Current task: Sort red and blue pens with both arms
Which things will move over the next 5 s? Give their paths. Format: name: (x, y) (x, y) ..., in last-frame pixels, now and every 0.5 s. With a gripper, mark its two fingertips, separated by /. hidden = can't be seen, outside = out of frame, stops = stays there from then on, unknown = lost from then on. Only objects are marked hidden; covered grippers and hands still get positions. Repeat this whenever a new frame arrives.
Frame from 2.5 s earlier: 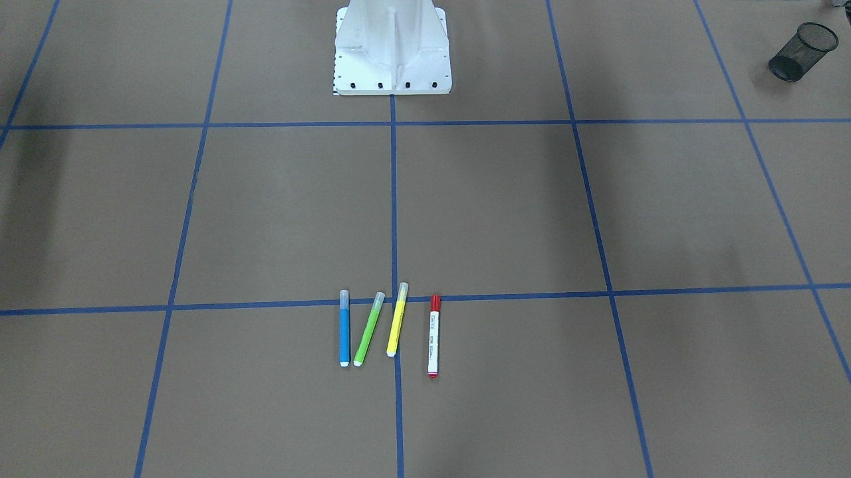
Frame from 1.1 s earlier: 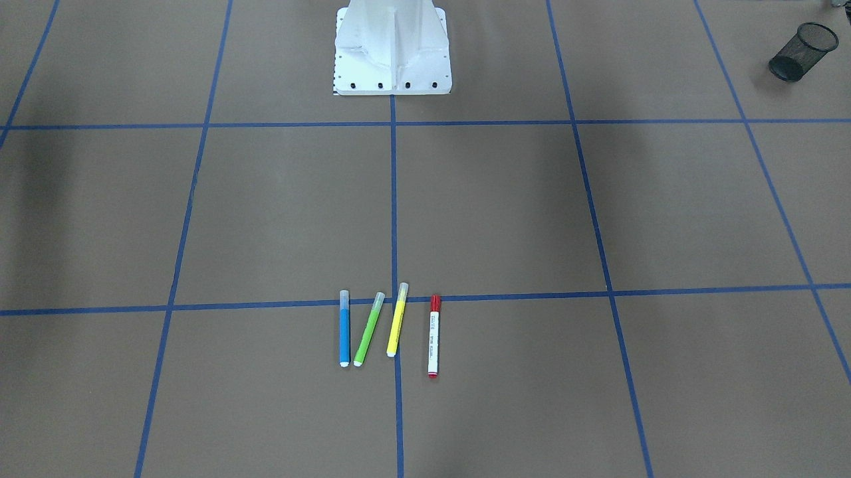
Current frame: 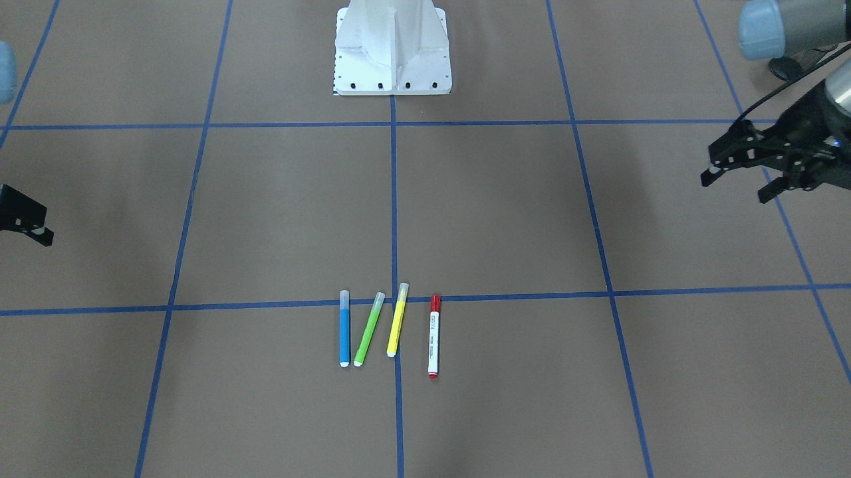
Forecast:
robot's left gripper: (757, 191)/(703, 176) (625, 212)/(575, 203) (551, 244)/(501, 239) (483, 272)/(431, 272) (474, 293)/(427, 295) (465, 301)/(427, 301) (444, 295)/(421, 295) (441, 297)/(424, 297) (441, 297)/(425, 297) (439, 296)/(425, 296) (434, 295)/(424, 295)
robot's right gripper: (49, 241)/outside (140, 241)/(80, 250) (158, 240)/(100, 248) stops

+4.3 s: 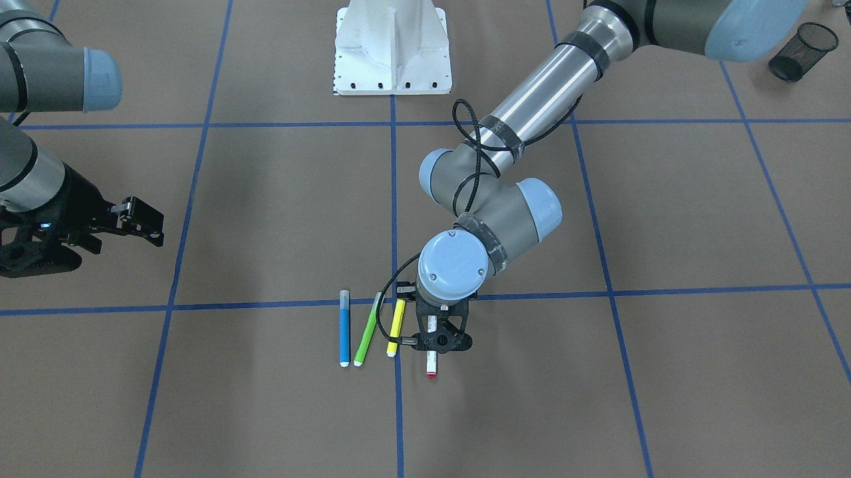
red and white pen: (432, 336) (424, 333) (417, 330) (444, 283) (516, 216) (606, 147) (697, 78) (763, 53) (815, 37) (826, 34) (837, 31)
robot's left gripper: (439, 296)/(425, 296) (437, 295)/(425, 295) (425, 292)/(415, 291) (441, 249)/(431, 248) (514, 166)/(504, 164) (611, 96)/(601, 94) (710, 39)/(700, 37) outside outside outside outside

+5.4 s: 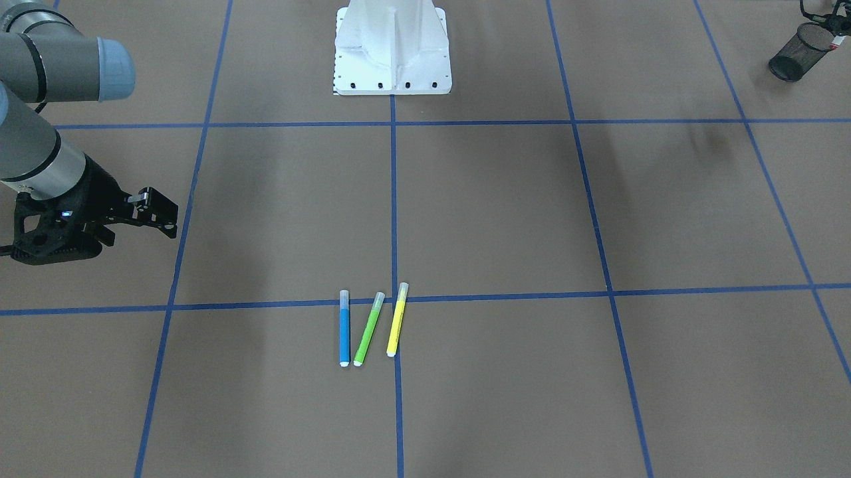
red and white pen: (846, 29) (839, 17) (836, 13) (830, 18) (820, 29) (810, 40) stops
robot's left gripper: outside outside outside outside outside outside outside outside outside/(806, 4) outside/(830, 39) outside/(847, 74)
robot's right gripper: (174, 235)/(116, 243) (176, 234)/(118, 242) (179, 232)/(122, 241) (181, 231)/(124, 240) (181, 231)/(124, 240) (181, 231)/(124, 240) (183, 229)/(126, 238) (183, 226)/(127, 234) (182, 226)/(126, 234) (186, 226)/(129, 234) (190, 226)/(133, 234)

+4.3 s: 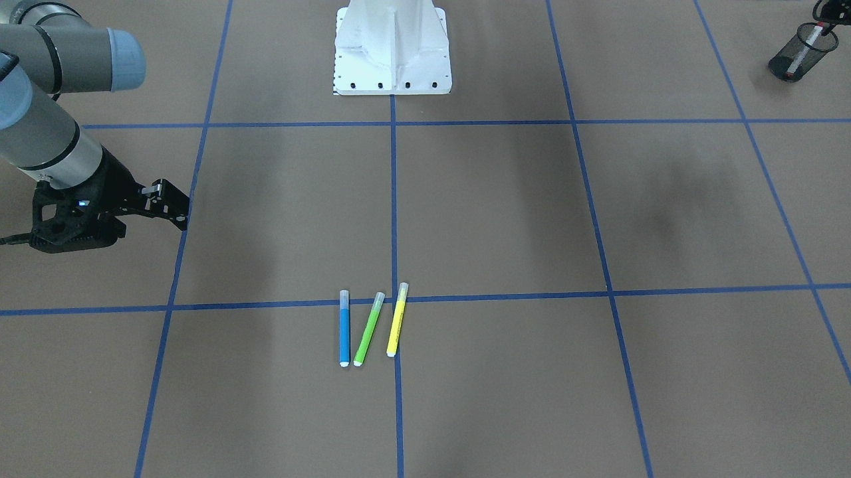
robot's left gripper: outside/(822, 25) outside/(844, 61) outside/(846, 93) outside/(850, 116) stops
robot's right gripper: (184, 227)/(127, 234) (188, 226)/(131, 234) (198, 225)/(142, 232) (250, 228)/(195, 232) (315, 267)/(261, 263) (346, 289)/(297, 284) (358, 294)/(321, 292) (354, 294)/(330, 294) (353, 293)/(333, 293) (353, 294)/(334, 294) (349, 293)/(341, 293)

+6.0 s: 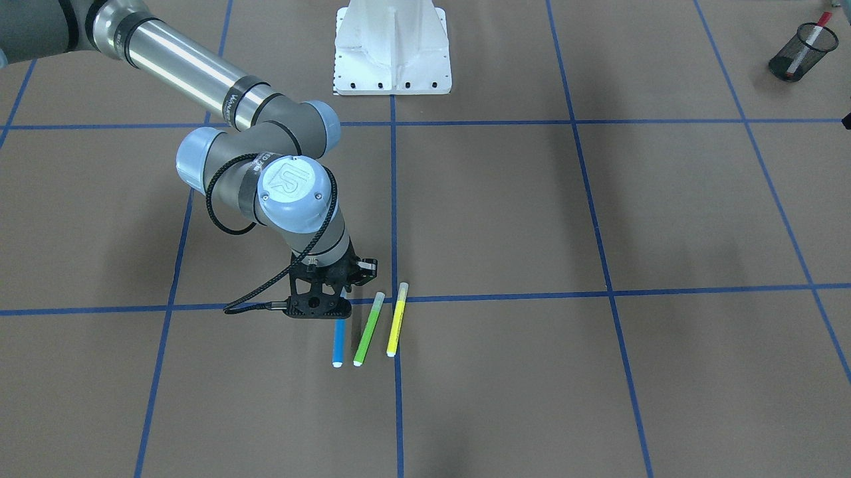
blue pen: (339, 327) (271, 294) (203, 262) (135, 230) (48, 174) hidden hidden hidden hidden hidden hidden
robot's right gripper: (349, 288)/(340, 288) (304, 270)/(294, 271) (230, 248)/(220, 249) (138, 194)/(127, 196) (39, 141)/(28, 144) outside outside outside outside outside outside

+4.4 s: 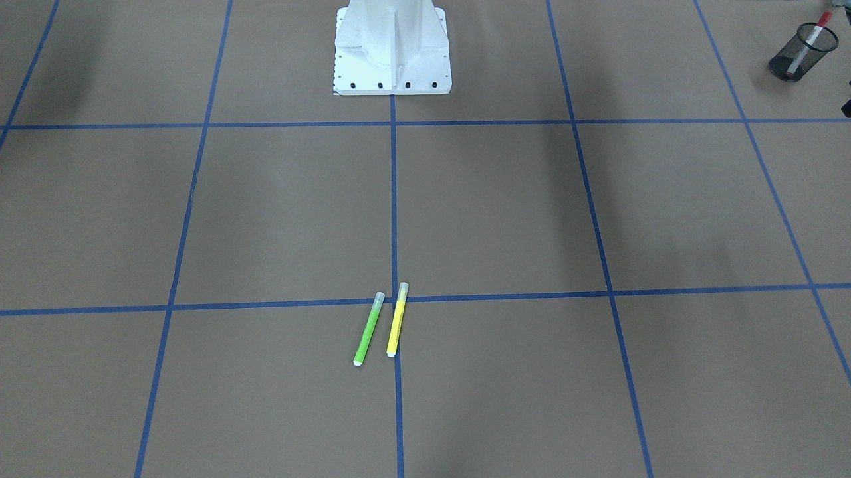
robot's left gripper: outside/(845, 107) outside/(845, 106) outside/(845, 106) outside/(845, 106) outside/(845, 106) outside/(844, 109) outside/(846, 115) outside/(848, 122) outside stops

